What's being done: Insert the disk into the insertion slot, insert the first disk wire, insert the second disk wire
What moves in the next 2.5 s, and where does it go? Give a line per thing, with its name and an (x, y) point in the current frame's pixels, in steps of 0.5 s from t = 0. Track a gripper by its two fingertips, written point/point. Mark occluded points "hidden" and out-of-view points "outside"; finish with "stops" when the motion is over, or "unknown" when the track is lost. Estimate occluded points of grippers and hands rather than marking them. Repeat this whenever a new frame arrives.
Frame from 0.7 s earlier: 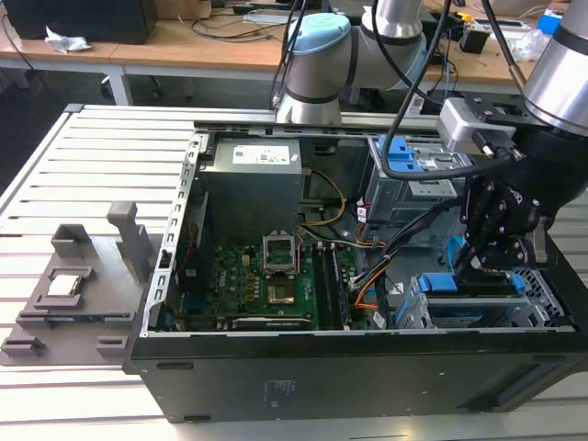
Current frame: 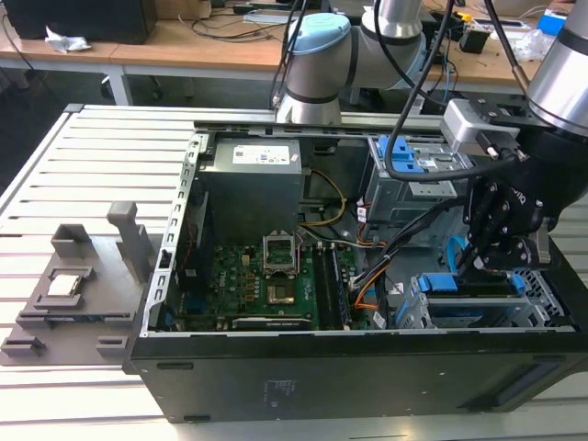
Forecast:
gripper: (463, 268)/(465, 272) (462, 270)/(464, 274) (461, 267)/(465, 277) (470, 250)/(475, 259) (482, 238)/(483, 238) (483, 237)/(483, 238)

